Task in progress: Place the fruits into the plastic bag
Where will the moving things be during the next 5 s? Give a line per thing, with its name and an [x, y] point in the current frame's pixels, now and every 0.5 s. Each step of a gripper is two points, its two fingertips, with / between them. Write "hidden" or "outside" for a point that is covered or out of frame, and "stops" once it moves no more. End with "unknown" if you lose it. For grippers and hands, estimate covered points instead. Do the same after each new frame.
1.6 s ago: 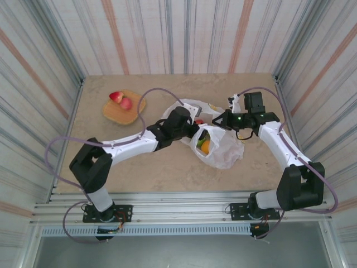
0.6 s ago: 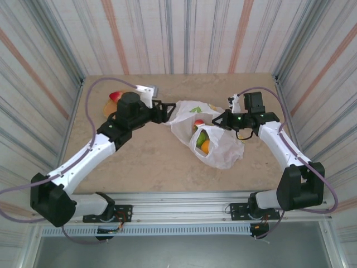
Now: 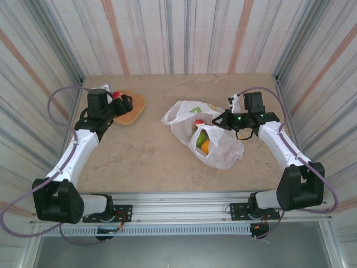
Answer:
pink peach: [126, 103] [126, 103] [126, 103] [126, 104] [126, 105] [129, 104] [152, 109] [188, 123] [194, 128] hidden hidden
robot's left gripper: [115, 106]/[131, 99] [115, 113]/[130, 103] [116, 109]/[129, 100] [120, 109]/[131, 102] [124, 107]/[131, 102] [124, 109]/[130, 104] [147, 107]/[155, 105] [188, 122]/[196, 127] [193, 127]/[201, 132] [197, 125]/[206, 128] [198, 123]/[209, 126]

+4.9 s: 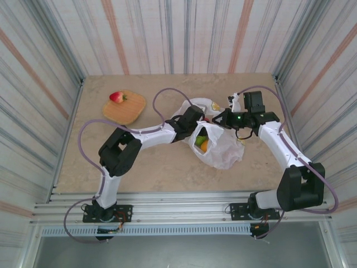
robot's left gripper: [199, 124]/[209, 126] [198, 123]/[211, 126] [196, 120]/[210, 123] [194, 120]/[207, 125] [190, 116]/[202, 120] [165, 102]/[177, 105] [122, 103]/[136, 98] [112, 110]/[125, 101] [110, 104]/[122, 95] [112, 105]/[124, 96] [113, 101]/[124, 93]

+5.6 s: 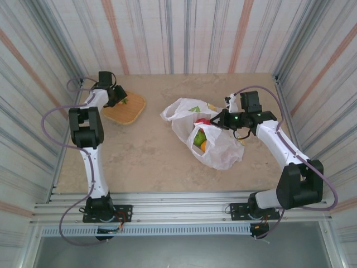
red strawberry: [118, 98] [116, 95] [134, 94] [175, 109] [199, 132] hidden hidden hidden hidden hidden hidden
robot's left gripper: [116, 101]/[124, 95] [114, 99]/[122, 92] [129, 96]/[138, 90] [182, 114]/[192, 115] [198, 130]/[207, 133] [206, 131]/[215, 133] [207, 130]/[218, 131] [206, 129]/[219, 131] [201, 123]/[214, 125] [195, 119]/[207, 124] [185, 113]/[198, 118]
robot's right gripper: [210, 122]/[210, 122] [210, 122]/[210, 122] [210, 122]/[210, 122] [210, 121]/[210, 121] [216, 117]/[216, 117] stops

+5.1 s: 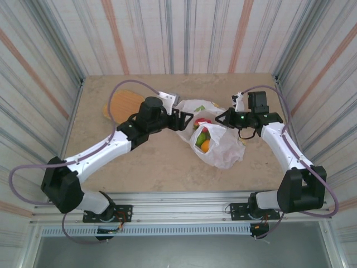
pink peach: [206, 125] [206, 125] [206, 125] [206, 125] [205, 125] [201, 126] [197, 126] stops
white plastic bag: [208, 133] [208, 133] [208, 133] [209, 133] [208, 134] [205, 133] [204, 131] [203, 132] [203, 133] [202, 132] [201, 128]
robot's left gripper: [179, 111]/[192, 116] [164, 115]/[180, 121] [169, 116]/[184, 124] [172, 118]/[178, 122] [176, 120]/[177, 120] [176, 112]/[176, 112] [177, 114]/[177, 114] [172, 113]/[172, 113] stops
robot's right gripper: [216, 119]/[216, 119] [216, 120]/[216, 120] [216, 120]/[216, 120] [216, 120]/[216, 120] [215, 120]/[215, 120] [210, 112]/[210, 112] [210, 105]/[217, 106] [207, 111]/[220, 107] [199, 144]/[210, 132] [196, 151]/[206, 136] [192, 142]/[198, 132]

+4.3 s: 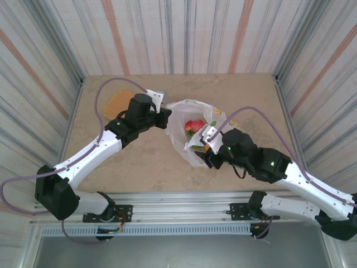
pink peach: [197, 126] [197, 125] [197, 125] [196, 124] [195, 122] [194, 119] stops
white plastic bag: [202, 133] [202, 130] [201, 126] [200, 123] [202, 118] [203, 113] [202, 112] [202, 114] stops
robot's left gripper: [170, 112]/[170, 112] [169, 112]/[170, 112] [169, 112]/[169, 112] [165, 99]/[165, 99] [164, 83]/[164, 83] [167, 74]/[167, 74] [167, 81]/[169, 81] [160, 86]/[171, 87] [142, 94]/[156, 95] [110, 113]/[130, 109] [97, 120]/[118, 116]
robot's right gripper: [197, 152]/[207, 138] [195, 148]/[204, 133] [194, 133]/[194, 133] [221, 105]/[221, 105] [243, 92]/[243, 92] [249, 84]/[249, 84] [239, 97]/[241, 97] [238, 98]/[248, 99] [259, 99]/[275, 100] [256, 109]/[278, 114] [253, 122]/[273, 128]

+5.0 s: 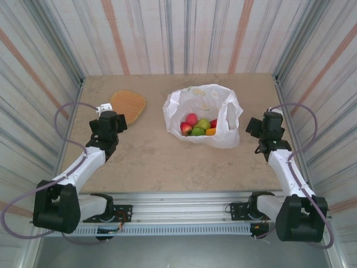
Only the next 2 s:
robot's left gripper: [97, 120]/[118, 116] [103, 122]/[123, 121] [105, 126]/[124, 125] stops
robot's right gripper: [253, 122]/[273, 129] [247, 123]/[266, 129] [243, 122]/[262, 127] [240, 125]/[258, 128] [240, 124]/[258, 126]

